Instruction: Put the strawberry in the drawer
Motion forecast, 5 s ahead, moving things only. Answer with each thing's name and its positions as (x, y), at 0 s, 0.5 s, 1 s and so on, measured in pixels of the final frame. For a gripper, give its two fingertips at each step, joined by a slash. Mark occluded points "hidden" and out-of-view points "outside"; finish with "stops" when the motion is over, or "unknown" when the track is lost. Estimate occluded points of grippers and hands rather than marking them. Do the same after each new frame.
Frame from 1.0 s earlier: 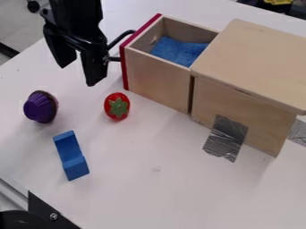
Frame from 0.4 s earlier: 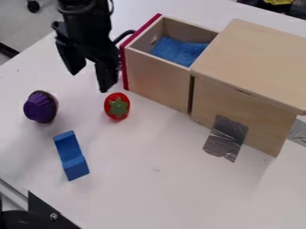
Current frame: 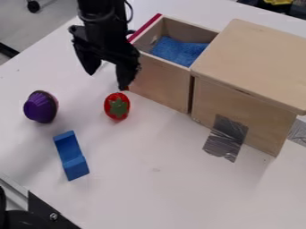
red toy strawberry: (117, 106) (117, 106) (117, 106) (117, 106) (117, 106) (113, 105) (108, 102) (109, 102) (109, 102) (111, 89) (114, 66)
black robot gripper: (91, 74)/(123, 90) (101, 80)/(133, 93) (101, 89)/(133, 101) (98, 95)/(131, 106) (94, 103)/(127, 114) (89, 109)/(121, 119) (83, 112)/(115, 121) (88, 109)/(121, 116) (93, 108)/(126, 114) (94, 99)/(127, 104) (98, 78)/(131, 82)

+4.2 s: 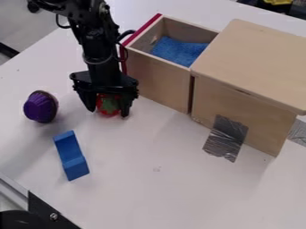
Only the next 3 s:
red toy strawberry: (109, 103) (112, 80) (115, 57) (119, 34) (133, 36) (150, 45) (166, 53)
black robot gripper: (92, 111)/(124, 117) (96, 90)/(129, 95) (100, 69)/(133, 73) (104, 48)/(138, 52) (114, 44)/(148, 48) (125, 44)/(159, 48) (136, 44)/(170, 48)

